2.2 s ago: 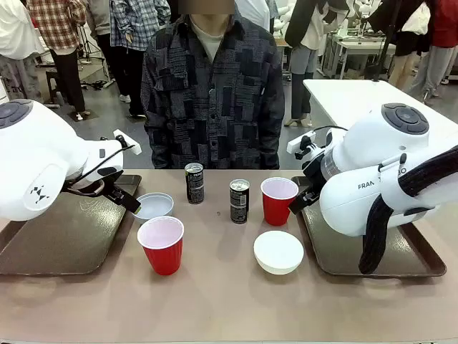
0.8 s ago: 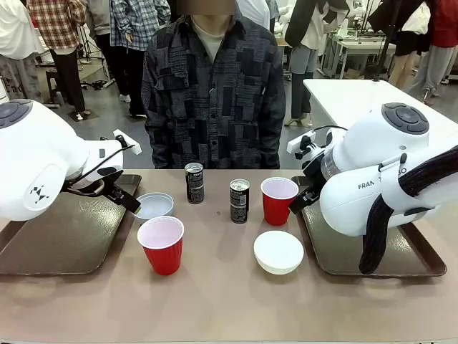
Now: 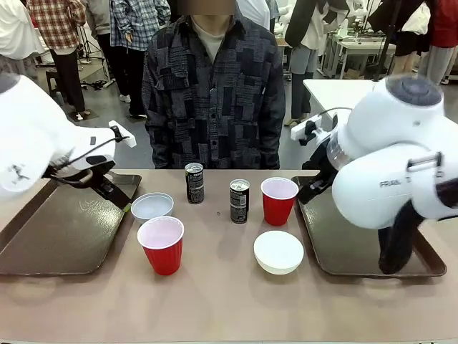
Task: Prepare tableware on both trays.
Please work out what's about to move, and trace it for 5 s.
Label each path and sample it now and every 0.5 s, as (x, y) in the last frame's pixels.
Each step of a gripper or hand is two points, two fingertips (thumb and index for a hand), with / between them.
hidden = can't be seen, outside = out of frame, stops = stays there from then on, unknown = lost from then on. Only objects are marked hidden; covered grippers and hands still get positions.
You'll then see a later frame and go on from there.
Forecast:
black drink can: (195, 183) (195, 183) (195, 183) (195, 183) (195, 183) (195, 183) (195, 183) (195, 179) (195, 162) (200, 106) (147, 107)
hand on the left: outside outside outside outside outside outside (171, 158)/(169, 163) (206, 164)/(189, 179) (205, 153)/(194, 172) (195, 100)/(211, 113) (154, 102)/(151, 117)
robot's left gripper: (127, 209)/(104, 192) (90, 212)/(70, 191) (88, 211)/(67, 193) (51, 189)/(47, 198) outside outside stops
robot's right gripper: (327, 183)/(301, 201) (353, 188)/(321, 207) (355, 191)/(322, 207) (398, 183)/(379, 168) (452, 197)/(444, 170) outside/(452, 178) outside/(454, 179) outside/(457, 180) outside/(446, 182) (412, 214)/(375, 195) (362, 230)/(318, 223)

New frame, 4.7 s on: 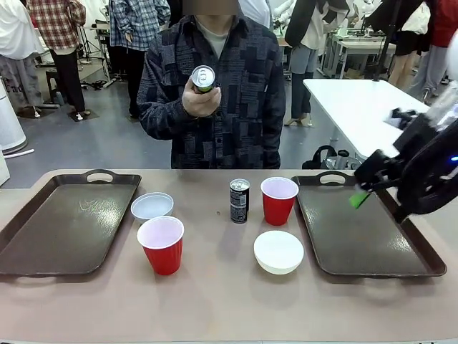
black drink can: (203, 83) (110, 123) (64, 180) (68, 186) stops
black drink can: (239, 201) (239, 201) (239, 201) (239, 201) (239, 201) (239, 201) (239, 201) (239, 201) (239, 201) (239, 201) (234, 175)
white bowl: (278, 252) (278, 252) (278, 252) (278, 252) (278, 252) (278, 252) (273, 253) (273, 242) (337, 209) (372, 197) (375, 196)
hand on the left: (192, 79)/(218, 90) (129, 118)/(106, 135) (74, 180)/(49, 179) (80, 189)/(53, 188) outside outside outside outside outside outside outside
hand on the right: outside outside outside outside outside outside outside outside (244, 166)/(253, 178) (232, 198)/(248, 206) (225, 175)/(239, 185)
robot's right gripper: (394, 220)/(352, 206) (350, 230)/(308, 224) (350, 233)/(308, 228) (325, 251)/(287, 251) (307, 254)/(282, 254) (297, 255)/(288, 255) (294, 254)/(293, 254) (296, 242)/(294, 242) (355, 206)/(354, 206) (395, 196)/(394, 196) (396, 196)/(394, 196)

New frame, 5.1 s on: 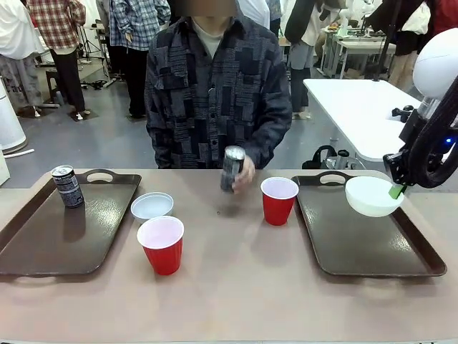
black drink can: (233, 169) (297, 156) (341, 163) (351, 191) stops
white bowl: (374, 196) (374, 211) (388, 230) (414, 249) (401, 241) (373, 228) (362, 228) stops
hand on the right: (224, 168)/(237, 178) (284, 158)/(307, 163) (326, 167)/(353, 167) (332, 193)/(355, 190) (305, 172)/(321, 170) outside outside outside outside outside outside
robot's right gripper: (395, 197)/(393, 197) (389, 206)/(387, 206) (422, 234)/(420, 234) (439, 245)/(437, 245) (428, 238)/(426, 238) (389, 224)/(388, 225) (383, 226)/(369, 225) (390, 218)/(364, 217) (406, 205)/(372, 204) (420, 202)/(382, 200) (420, 202)/(382, 200)

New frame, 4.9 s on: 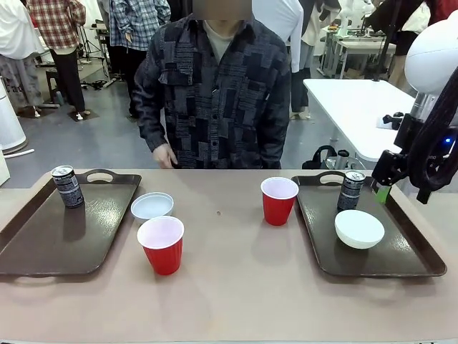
red plastic cup: (162, 245) (162, 245) (162, 245) (163, 246) (161, 234) (152, 172) (181, 52) (189, 52) (135, 129) (111, 167) (96, 190)
hand on the left: (176, 163)/(170, 168) (181, 153)/(180, 163) (177, 211)/(127, 225) (181, 224)/(137, 244) (178, 217)/(141, 243) (161, 156)/(140, 195) (162, 59)/(200, 57) (170, 54)/(206, 54) (152, 116)/(117, 136) (133, 157)/(101, 159) (147, 173)/(128, 170)
robot's left gripper: outside outside outside (24, 148)/outside (75, 166)/(45, 162) (88, 180)/(59, 174) (46, 191)/(20, 184) (43, 197)/(17, 191) (69, 188)/(41, 183) (64, 196)/(36, 188) (58, 204)/(31, 197)
robot's right gripper: (420, 202)/(382, 200) (420, 202)/(382, 200) (430, 197)/(390, 192) outside outside outside outside stops

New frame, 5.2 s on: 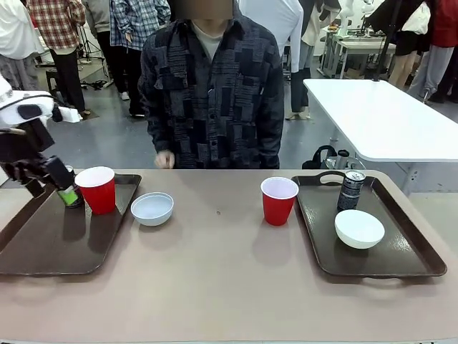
pale blue bowl: (152, 209) (152, 209) (152, 209) (152, 209) (152, 209) (153, 209) (155, 209) (160, 209) (162, 206) (139, 196) (91, 204)
red plastic cup: (278, 201) (278, 201) (278, 201) (278, 201) (278, 201) (278, 201) (278, 201) (291, 193) (312, 185) (324, 193) (324, 195)
hand on the right: outside outside outside outside outside (257, 170)/(266, 175) (259, 190)/(289, 205) (272, 189)/(308, 201) (293, 183)/(328, 188) (303, 192)/(335, 188) (298, 188)/(328, 176)
robot's left gripper: (74, 202)/(44, 195) (130, 195)/(98, 191) (141, 198)/(109, 194) (143, 199)/(112, 196) (155, 199)/(124, 197) (156, 207)/(130, 205) (152, 212)/(138, 211) (145, 212)/(145, 212) (147, 209)/(146, 209) (124, 192)/(123, 192) (69, 203)/(67, 203)

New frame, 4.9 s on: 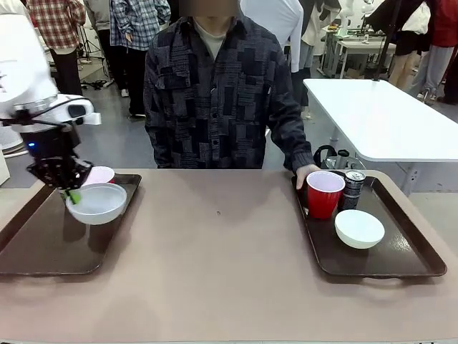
pale blue bowl: (96, 204) (74, 206) (72, 209) (77, 222) (73, 232) (69, 235) stops
robot's left gripper: (79, 201)/(78, 201) (49, 206)/(48, 206) (51, 207)/(50, 207) (60, 220)/(59, 220) (57, 229)/(55, 229) (62, 228)/(46, 224) (58, 209)/(29, 202) (52, 193)/(19, 186) (52, 193)/(19, 187) (57, 181)/(26, 179) (18, 112)/(10, 140)

